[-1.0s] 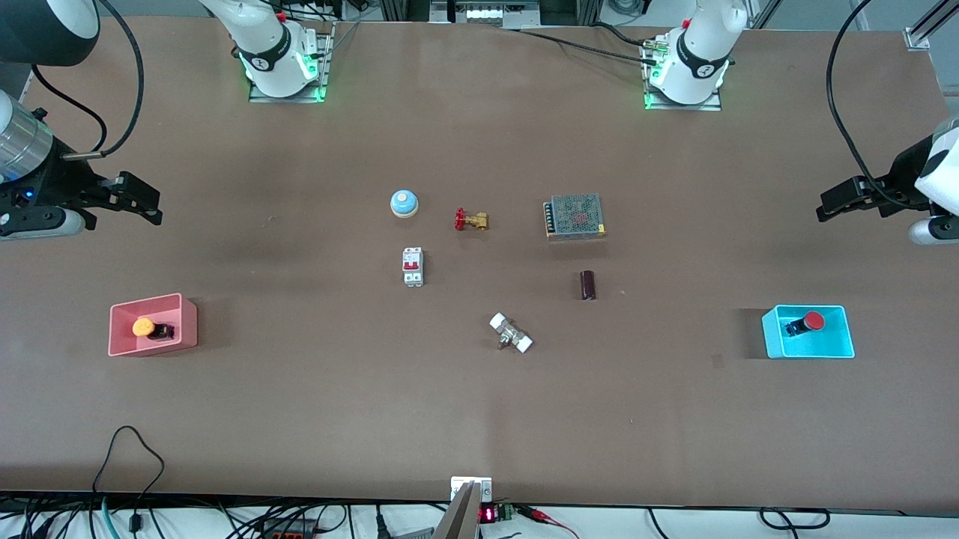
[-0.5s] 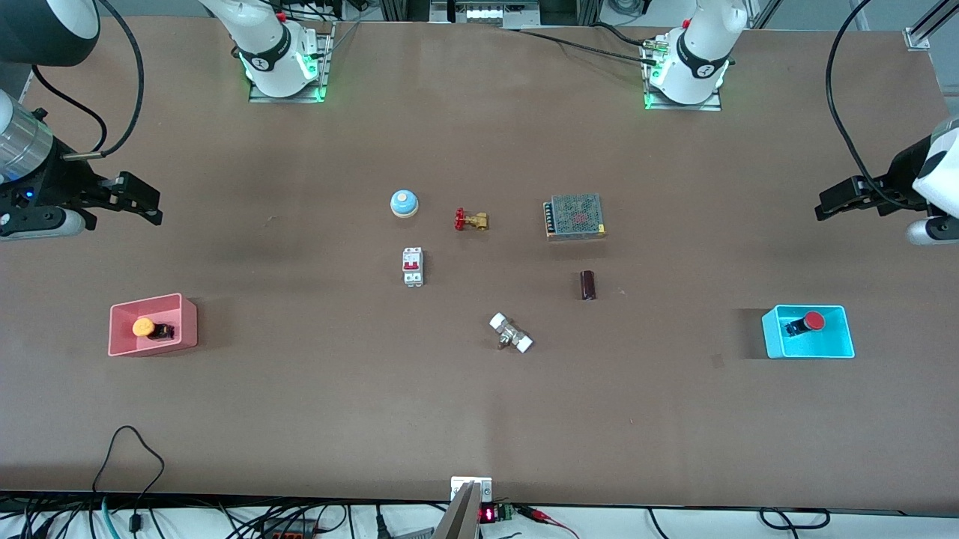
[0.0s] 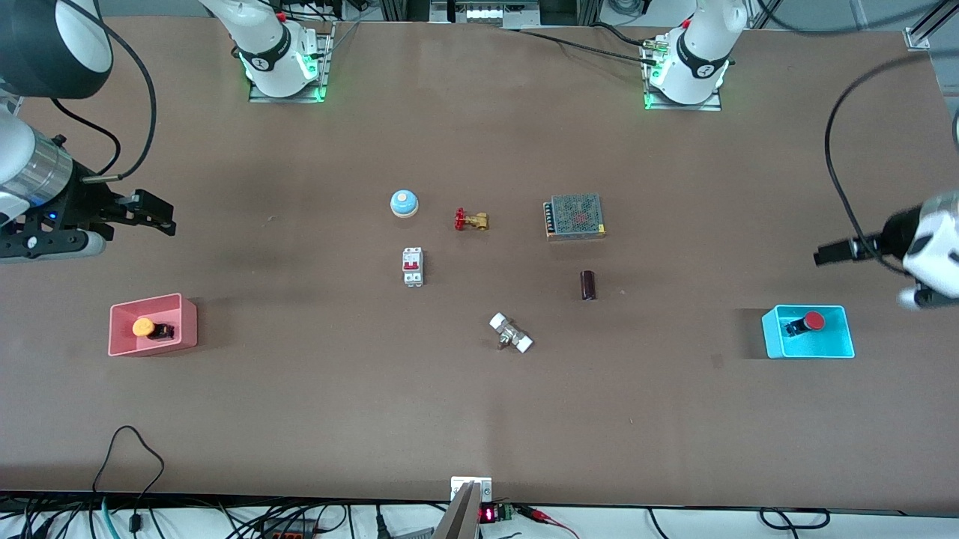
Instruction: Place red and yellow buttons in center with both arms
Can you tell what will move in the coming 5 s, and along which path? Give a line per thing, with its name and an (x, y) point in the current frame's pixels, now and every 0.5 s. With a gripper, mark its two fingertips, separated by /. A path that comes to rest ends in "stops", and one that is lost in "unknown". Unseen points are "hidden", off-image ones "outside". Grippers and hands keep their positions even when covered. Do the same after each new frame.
yellow push button: (151, 328) (151, 328) (151, 328) (151, 328) (151, 328) (151, 328) (151, 328) (150, 328) (146, 327) (148, 302) (253, 282)
red push button: (806, 323) (806, 323) (806, 323) (806, 323) (806, 323) (806, 323) (806, 323) (810, 325) (820, 328) (818, 302) (757, 278)
robot's left gripper: (816, 260)/(868, 253) (817, 314)/(861, 303) (812, 339)/(853, 330) (796, 327)/(835, 320) (789, 326)/(828, 323) (781, 320)/(819, 318) (784, 321)/(814, 320) (789, 321)/(807, 320) (796, 324)/(814, 324) (824, 303)/(845, 304) (736, 273)/(754, 275)
robot's right gripper: (113, 235)/(170, 231) (111, 248)/(165, 245) (87, 307)/(136, 295) (112, 335)/(156, 319) (122, 345)/(164, 324) (134, 345)/(173, 325) (141, 344)/(173, 326) (148, 341)/(164, 331) (139, 344)/(156, 334) (126, 320)/(145, 311) (241, 294)/(261, 291)

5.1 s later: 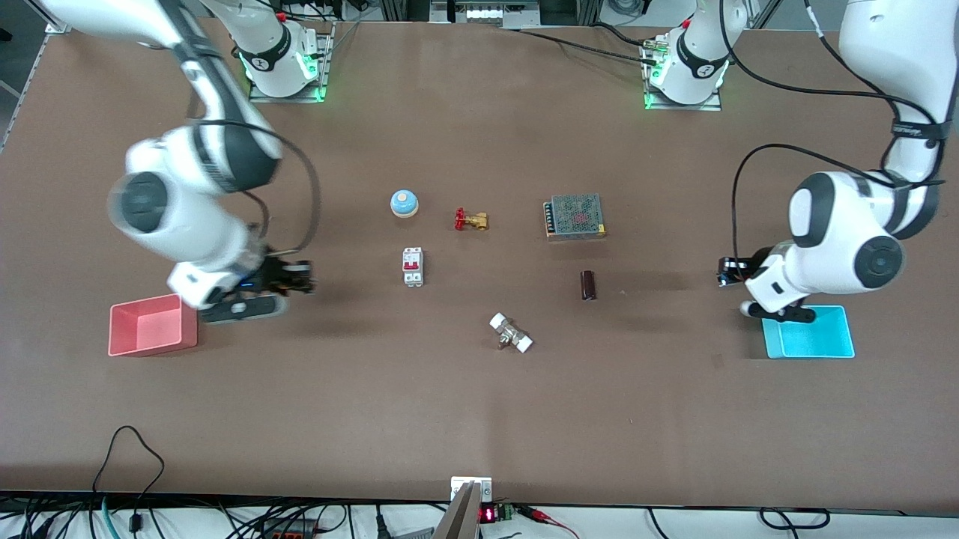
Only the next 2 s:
yellow push button: (295, 279) (346, 284) stops
red push button: (733, 273) (701, 265) (694, 260) stops
robot's left gripper: (721, 269)/(739, 271) (692, 261)/(708, 264) (682, 255)/(702, 259) (702, 274)/(745, 281) (785, 297)/(836, 296)
robot's right gripper: (285, 292)/(304, 289) (335, 297)/(353, 295) (340, 300)/(357, 297) (335, 302)/(359, 298) (293, 318)/(335, 316)

